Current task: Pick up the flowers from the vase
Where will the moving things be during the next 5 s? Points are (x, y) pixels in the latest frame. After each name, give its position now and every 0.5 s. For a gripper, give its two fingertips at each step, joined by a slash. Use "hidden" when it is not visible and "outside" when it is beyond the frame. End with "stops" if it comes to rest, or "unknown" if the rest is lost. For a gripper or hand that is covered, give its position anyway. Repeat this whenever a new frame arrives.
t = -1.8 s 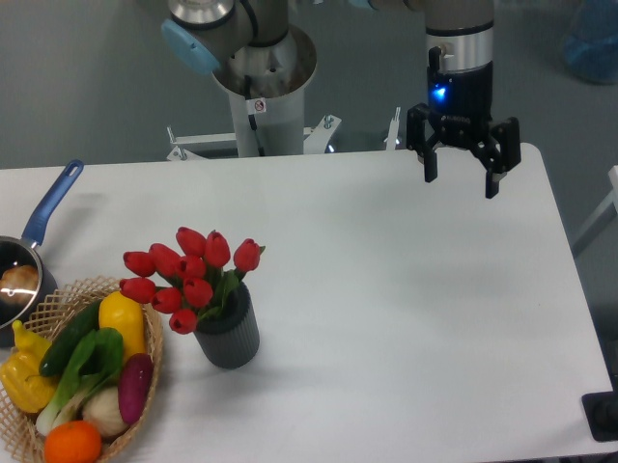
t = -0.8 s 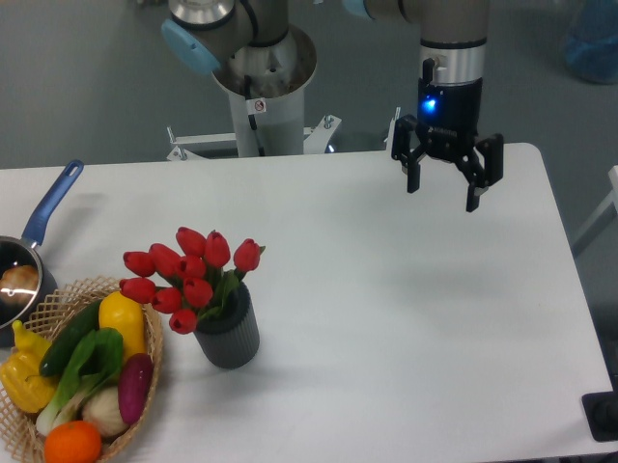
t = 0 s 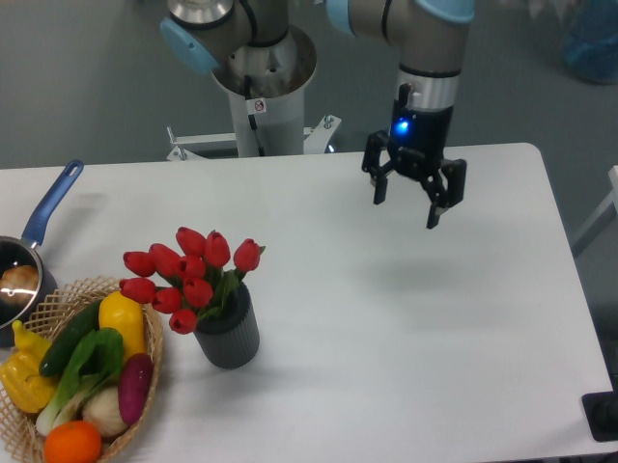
gripper: (433, 224)/(383, 203) (385, 247)/(340, 218) (354, 260)/(310, 226) (329, 266)/(285, 229) (311, 266)/(267, 226) (288, 280)/(247, 238) (277, 302)/(239, 257) (272, 306)/(236, 262) (266, 308)/(231, 263) (258, 306)/(225, 261) (258, 307)/(224, 261)

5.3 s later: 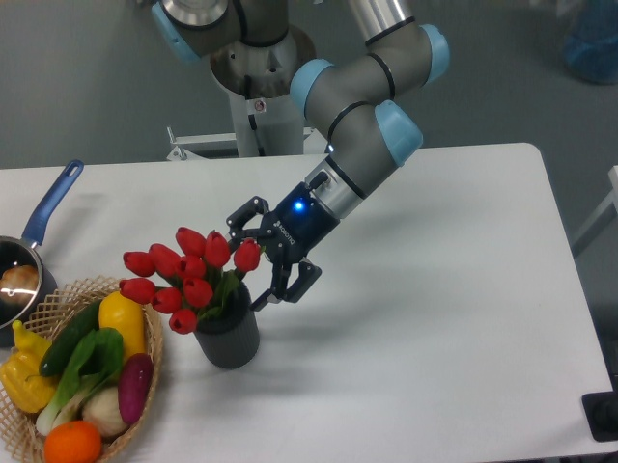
gripper: (255, 307)/(222, 262) (240, 309)/(209, 262) (233, 313)/(202, 265) (229, 313)/(198, 264) (224, 316)/(194, 266) (223, 316)/(193, 267) (220, 315)/(193, 271) (215, 313)/(193, 275) (211, 308)/(196, 284) stops

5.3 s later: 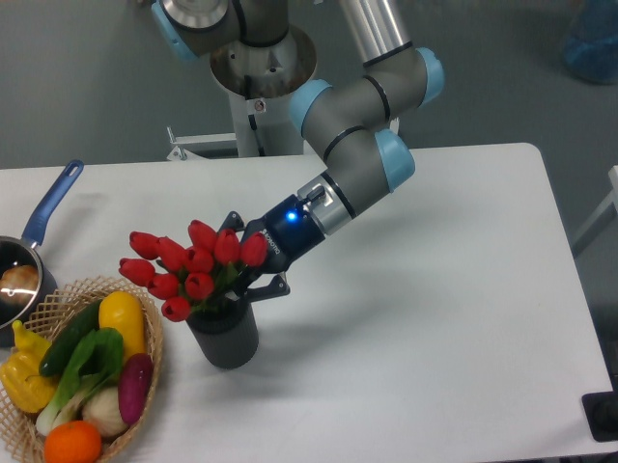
red tulip bouquet: (196, 269) (196, 258) (193, 250) (191, 241) (193, 230) (199, 218) (212, 205) (225, 191) (235, 183) (252, 181) (272, 182)
gripper: (209, 304)/(196, 282) (211, 292)/(196, 270) (205, 286)/(189, 263) (203, 281)/(187, 258) (201, 274)/(184, 250) (202, 263)/(185, 238) (214, 254)/(194, 228) (232, 243)/(211, 215) (238, 236)/(216, 208) (252, 236)/(230, 208) (275, 235)/(251, 208)

